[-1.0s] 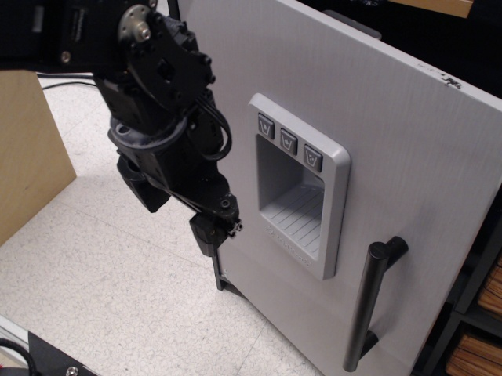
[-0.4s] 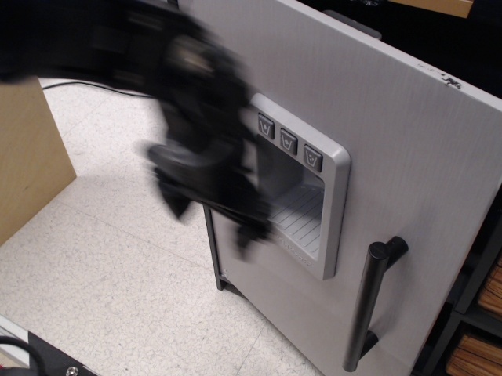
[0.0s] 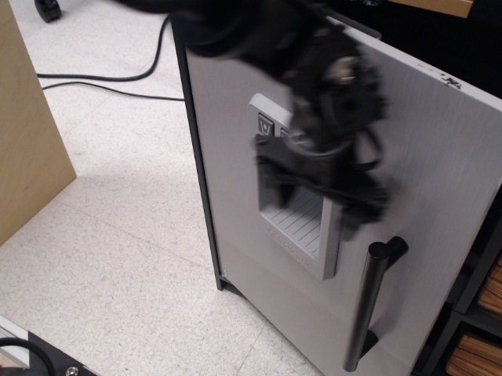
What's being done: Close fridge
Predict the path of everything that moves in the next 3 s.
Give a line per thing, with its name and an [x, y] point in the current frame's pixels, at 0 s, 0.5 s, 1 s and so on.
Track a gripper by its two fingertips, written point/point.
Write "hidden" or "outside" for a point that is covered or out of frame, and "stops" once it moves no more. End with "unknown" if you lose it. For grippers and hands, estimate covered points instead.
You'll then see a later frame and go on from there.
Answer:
gray toy fridge door: [333, 177] [335, 172] [337, 165] [338, 163] [339, 159] [338, 160] [337, 163]
black robot gripper: [283, 208]/[347, 240] [337, 197]/[402, 227] [367, 182]/[431, 205] [383, 173]/[446, 195] [393, 164]/[456, 183] [365, 168]/[429, 188] [315, 172]/[382, 193]

